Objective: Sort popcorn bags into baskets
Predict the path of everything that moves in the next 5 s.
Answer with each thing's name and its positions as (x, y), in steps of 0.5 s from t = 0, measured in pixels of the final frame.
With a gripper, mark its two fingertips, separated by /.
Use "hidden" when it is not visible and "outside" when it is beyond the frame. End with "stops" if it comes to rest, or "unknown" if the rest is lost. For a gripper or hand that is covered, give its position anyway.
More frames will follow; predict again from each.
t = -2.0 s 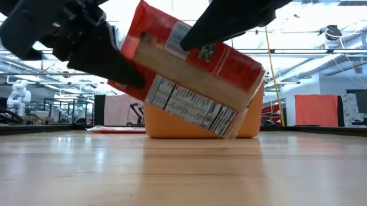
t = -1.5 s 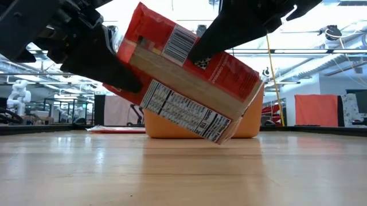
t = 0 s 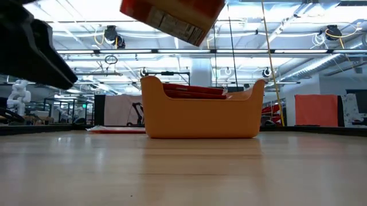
red popcorn bag: (175, 6) (182, 34) (188, 63) (191, 76) (192, 79) (193, 81) (193, 81) (196, 85) stops
robot's left gripper: (77, 79)/(71, 85) (90, 82)/(91, 87) (100, 82)/(103, 88) (102, 84)/(106, 89) (102, 84)/(106, 90) (99, 84)/(103, 89) (98, 83)/(102, 87) (104, 84)/(108, 88) (109, 84)/(113, 88) (111, 85)/(116, 89) (113, 86)/(118, 91)
robot's right gripper: outside (182, 26)/(182, 24) (190, 66)/(190, 65) (189, 77)/(189, 74) (187, 81)/(187, 75) (179, 60)/(182, 58) (169, 70)/(170, 70) (181, 88)/(181, 88) (177, 75)/(177, 75) (175, 89)/(175, 89) (174, 89)/(174, 89)

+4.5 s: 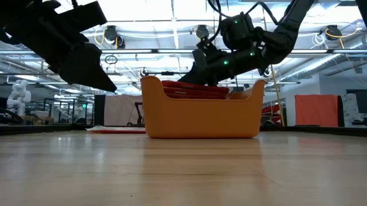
red popcorn bag: (120, 130) (120, 130) (120, 130) (120, 130) (120, 130) (120, 130) (120, 130) (120, 130) (121, 129) (123, 110) (133, 75)
robot's left gripper: (111, 85)/(116, 89) (113, 86)/(118, 91) (114, 75)/(119, 78) (105, 65)/(112, 67) (95, 97)/(100, 102) (94, 116)/(91, 127) (97, 123)/(95, 134) (99, 130)/(97, 138) (102, 132)/(102, 133) (109, 113)/(109, 113) (114, 75)/(114, 75)
robot's right gripper: (175, 89)/(175, 89) (174, 89)/(174, 89) (172, 84)/(173, 84) (169, 47)/(169, 47) (166, 36)/(166, 36) (167, 42)/(167, 42) (167, 45)/(167, 45) (168, 48)/(168, 48) (168, 48)/(168, 48) (173, 60)/(173, 60) (168, 43)/(171, 42)

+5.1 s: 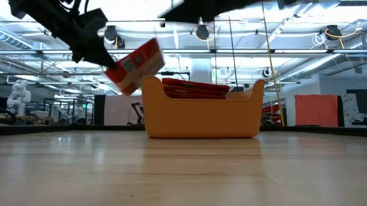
red popcorn bag: (135, 67) (153, 63) (168, 57) (174, 56) (175, 59) (179, 60) (185, 60) (192, 69) (189, 69) (190, 71) (190, 75)
robot's left gripper: (117, 70)/(117, 70) (131, 60)/(131, 60) (153, 52)/(153, 52) (153, 51)/(153, 51) (154, 44)/(155, 44) (131, 41)/(137, 41) (116, 59)/(121, 59) (121, 62)/(126, 61) (124, 59)/(129, 58) stops
robot's right gripper: (160, 27)/(164, 27) (146, 30)/(148, 19) (165, 55)/(165, 43) (175, 65)/(174, 57) (175, 62)/(174, 60) (177, 61)/(177, 59) (180, 60)/(180, 58) (186, 74)/(187, 72) (183, 76)/(184, 73) (180, 70)/(183, 66) (168, 37)/(172, 41)

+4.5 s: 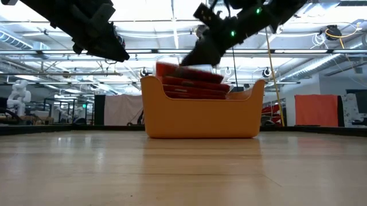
red popcorn bag: (190, 71) (190, 75) (190, 78) (192, 81) (195, 83) (197, 85) stops
robot's left gripper: (125, 61)/(129, 59) (125, 60)/(129, 58) (127, 58)/(131, 55) (127, 58)/(131, 55) (127, 58)/(131, 56) (126, 60)/(130, 58) (126, 59)/(130, 58) (121, 43)/(121, 43) (107, 66)/(107, 66) (97, 70)/(97, 69) (93, 63)/(93, 63)
robot's right gripper: (180, 70)/(183, 66) (168, 37)/(172, 41) (159, 59)/(160, 60) (156, 89)/(156, 89) (159, 100)/(159, 100) (163, 67)/(163, 67) (181, 49)/(181, 49) (214, 44)/(214, 44) (237, 43)/(237, 43) (257, 58)/(257, 58) (268, 62)/(268, 62)

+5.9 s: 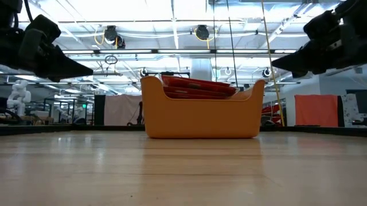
robot's left gripper: (93, 73)/(93, 73) (93, 75)/(93, 75) (93, 75)/(93, 74) (93, 74)/(93, 74) (92, 74)/(92, 73) (82, 62)/(81, 62) (78, 43)/(77, 42) stops
robot's right gripper: (272, 69)/(272, 69) (284, 52)/(284, 52) (300, 40)/(300, 40) (301, 46)/(301, 46) (294, 53)/(294, 53) (293, 50)/(293, 50) stops

